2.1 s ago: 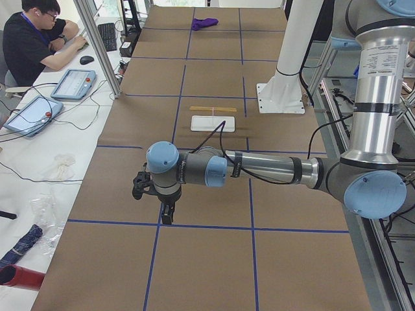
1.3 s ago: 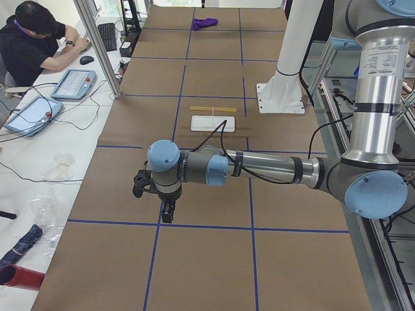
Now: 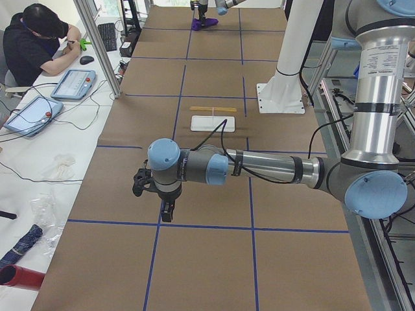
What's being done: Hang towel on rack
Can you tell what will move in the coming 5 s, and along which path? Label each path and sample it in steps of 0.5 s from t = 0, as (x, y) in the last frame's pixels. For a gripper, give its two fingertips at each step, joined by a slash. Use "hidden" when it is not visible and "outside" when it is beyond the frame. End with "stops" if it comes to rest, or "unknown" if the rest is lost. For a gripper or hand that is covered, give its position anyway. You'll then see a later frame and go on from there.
purple towel: (204, 23) (204, 23) (198, 17) (192, 11) (187, 20) (183, 38) (180, 52) hidden hidden hidden (201, 52)
left gripper: (167, 222)/(169, 216) (166, 220)/(168, 215) (163, 215)/(165, 209) (159, 208)/(161, 202) (158, 182)/(160, 176) (158, 145)/(160, 141) (161, 109)/(162, 106) (178, 79)/(180, 77) (187, 63)/(190, 61) (189, 61)/(191, 59) (191, 59)/(193, 58)
right gripper: (202, 25)/(203, 22) (202, 25)/(203, 23) outside outside outside outside (182, 40)/(184, 41) (193, 40)/(195, 40) (199, 40)/(201, 40) (201, 40)/(203, 41) (202, 40)/(204, 41)

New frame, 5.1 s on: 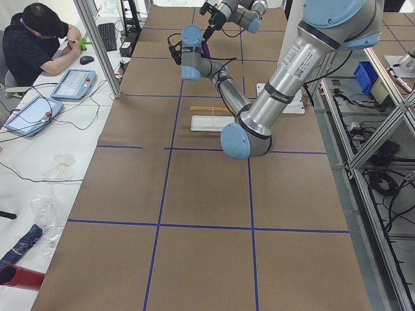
purple towel: (201, 52) (201, 61) (201, 71) (195, 81) (192, 74) (204, 69) (217, 74) (218, 88) (218, 102) (217, 109) (215, 114)
left gripper: (191, 58)/(194, 57) (192, 58)/(195, 57) (193, 57)/(195, 56) (194, 56)/(196, 55) (192, 50)/(194, 50) (200, 46)/(203, 46) (210, 53)/(212, 54) (211, 72)/(213, 73) (211, 91)/(213, 93) (209, 98)/(213, 103) (206, 104)/(213, 112)
right gripper: (203, 40)/(205, 41) (203, 42)/(206, 42) (204, 44)/(207, 43) (209, 37)/(211, 37) (202, 27)/(204, 27) (197, 17)/(200, 17) (196, 11)/(198, 11) outside outside outside outside

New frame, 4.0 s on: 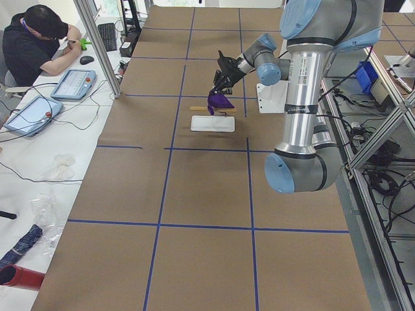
purple towel: (219, 103) (217, 109) (215, 115) (213, 121) stops
left gripper: (211, 93)/(213, 94) (209, 98)/(213, 103) (206, 104)/(212, 113) (203, 110)/(212, 122) (193, 118)/(199, 122) (185, 134)/(187, 131) (179, 170)/(181, 166) (174, 206)/(176, 201) (173, 225)/(175, 219) (175, 228)/(177, 222) (178, 230)/(180, 224)

